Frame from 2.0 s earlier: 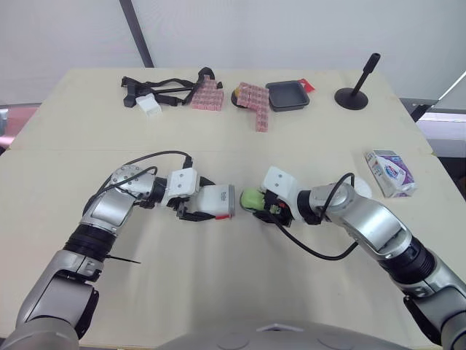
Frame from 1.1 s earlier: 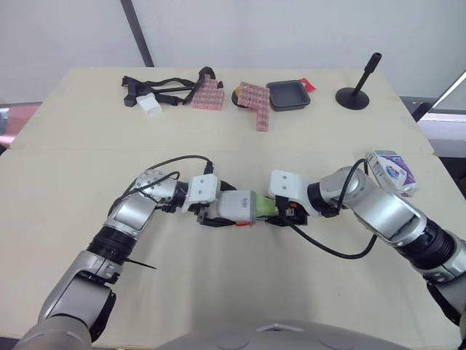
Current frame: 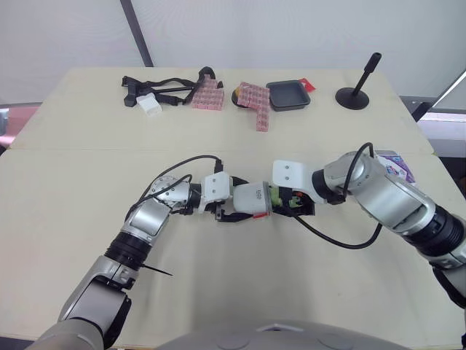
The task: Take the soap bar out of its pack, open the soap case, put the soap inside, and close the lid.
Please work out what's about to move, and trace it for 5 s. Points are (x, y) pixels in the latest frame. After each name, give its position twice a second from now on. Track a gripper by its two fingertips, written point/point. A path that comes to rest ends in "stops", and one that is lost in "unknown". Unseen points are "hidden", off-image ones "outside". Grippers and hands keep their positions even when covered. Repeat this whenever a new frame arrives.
green soap bar: (268, 197) (271, 201) (257, 201) (256, 201) (255, 200) (254, 200) (258, 195) (265, 193) (267, 194) stops
white soap case body with red strap: (252, 198) (250, 201) (250, 202) (250, 202) (250, 201) (248, 201) (251, 196) (258, 193) (260, 195) stops
left gripper: (253, 215)/(251, 184) (252, 217)/(250, 186) (250, 219)/(250, 187) (250, 219)/(250, 188) (250, 217)/(249, 186) (249, 217)/(248, 186) (252, 213)/(251, 179) (259, 211)/(257, 176) (261, 214)/(260, 179) stops
right gripper: (271, 211)/(271, 188) (282, 224)/(280, 189) (296, 211)/(297, 193) (280, 201)/(281, 197) (279, 204)/(281, 197) (292, 213)/(297, 199) (282, 213)/(293, 203) (266, 206)/(277, 202) (258, 202)/(271, 198) (255, 203)/(269, 200) (254, 205)/(269, 201)

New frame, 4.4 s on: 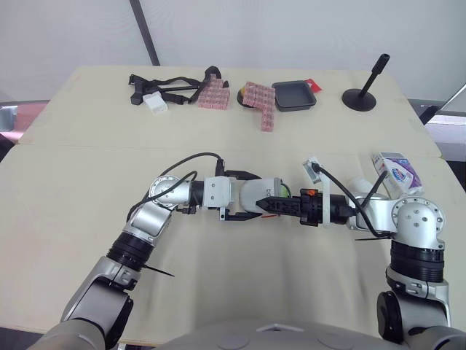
green soap bar: (269, 195) (270, 195) (271, 195) (273, 194) (278, 198) (287, 199) (283, 197) (280, 196) stops
white soap case body with red strap: (261, 195) (263, 196) (264, 195) (265, 195) (270, 199) (280, 201) (278, 198) stops
left gripper: (263, 214)/(262, 179) (264, 214)/(264, 179) (264, 214)/(264, 178) (261, 213)/(261, 176) (249, 210)/(248, 175) (259, 207)/(255, 175) (275, 216)/(271, 181) (279, 218)/(276, 182) (280, 216)/(277, 181) (280, 211)/(278, 182) (281, 207)/(278, 186)
right gripper: (256, 203)/(269, 200) (253, 205)/(269, 201) (256, 204)/(269, 201) (257, 203)/(271, 200) (264, 209)/(277, 203) (278, 216)/(285, 194) (281, 214)/(283, 189) stops

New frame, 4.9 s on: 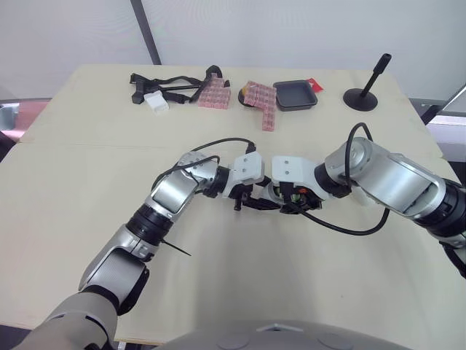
green soap bar: (279, 196) hidden (272, 196) (259, 202) (257, 203) (257, 203) (258, 204) (261, 204) (265, 205) (267, 210) (270, 215)
white soap case body with red strap: (275, 197) (275, 199) (269, 198) (257, 204) (255, 205) (255, 205) (256, 205) (259, 206) (264, 207) (266, 212) (268, 217)
left gripper: (281, 206)/(278, 185) (280, 209)/(277, 188) (271, 209)/(267, 187) (259, 215)/(254, 193) (257, 217)/(252, 194) (257, 217)/(252, 194) (258, 218)/(253, 194) (261, 218)/(256, 194) (266, 220)/(260, 196) (267, 225)/(262, 200) (269, 231)/(264, 204)
right gripper: (279, 211)/(280, 187) (277, 214)/(279, 187) (274, 225)/(284, 190) (282, 230)/(292, 197) (326, 234)/(344, 208) (379, 238)/(406, 220) (412, 229)/(442, 215) (397, 202)/(422, 187) (370, 187)/(392, 173) (363, 191)/(384, 177) (356, 195)/(376, 181)

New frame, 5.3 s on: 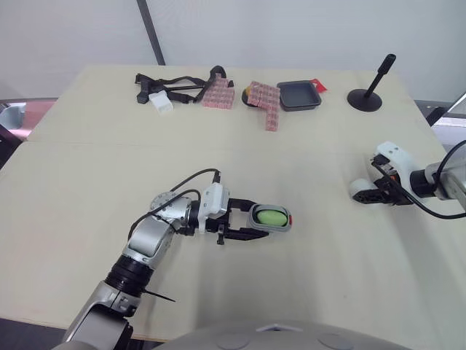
green soap bar: (271, 218) (272, 217) (273, 206) (275, 201) hidden hidden hidden hidden hidden hidden hidden
white soap case body with red strap: (269, 219) (271, 218) (271, 209) (272, 204) (273, 203) (273, 203) (272, 203) stops
white soap case lid: (366, 192) (358, 186) (322, 162) (292, 180) (280, 192) (275, 194) (274, 194) (273, 194) (272, 194) (271, 194) (273, 198)
left gripper: (269, 234)/(265, 207) (272, 232)/(267, 206) (273, 220)/(267, 197) (275, 214)/(269, 192) stops
right gripper: (352, 198)/(371, 183) (351, 191)/(364, 177) (319, 174)/(325, 151) (292, 192)/(292, 165) (281, 203)/(280, 178) (275, 206)/(274, 181) (272, 206)/(272, 180) (271, 205)/(270, 180) (270, 205)/(269, 180) (269, 205)/(269, 180) (275, 222)/(276, 188)

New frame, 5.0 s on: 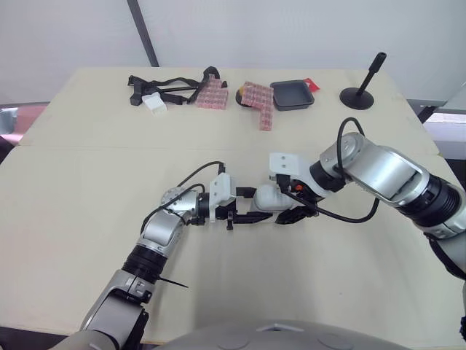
right gripper: (275, 222)/(276, 188) (302, 238)/(303, 209) (312, 226)/(318, 206) (324, 220)/(325, 217) (316, 184)/(317, 182) (273, 183)/(274, 180) (263, 188)/(264, 185) (265, 192)/(265, 189) (265, 191)/(266, 188) (265, 187)/(266, 185) (266, 184)/(266, 181)

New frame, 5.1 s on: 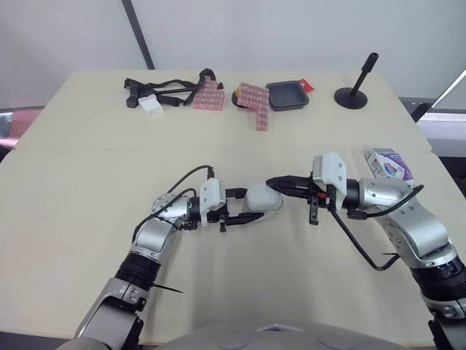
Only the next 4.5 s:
white soap case body with red strap: (262, 204) (261, 203) (258, 204) (256, 209) (254, 217) (252, 214) (247, 214) stops
white soap case lid: (264, 197) (262, 195) (260, 191) (257, 188) (254, 191) (251, 189) (245, 189) stops
left gripper: (264, 214)/(258, 193) (263, 212)/(256, 192) (261, 210)/(254, 192) (260, 208)/(252, 196) (261, 210)/(254, 207) (262, 209)/(255, 205) (243, 207)/(232, 199) (224, 196)/(208, 182) (216, 190)/(195, 171) (211, 203)/(191, 182)
right gripper: (266, 183)/(267, 181) (292, 211)/(298, 183) (303, 229)/(308, 190) (303, 238)/(306, 198) (303, 241)/(304, 201) (302, 242)/(304, 202) (302, 236)/(305, 197) (300, 217)/(310, 187) (298, 202)/(317, 180) (299, 210)/(317, 184)

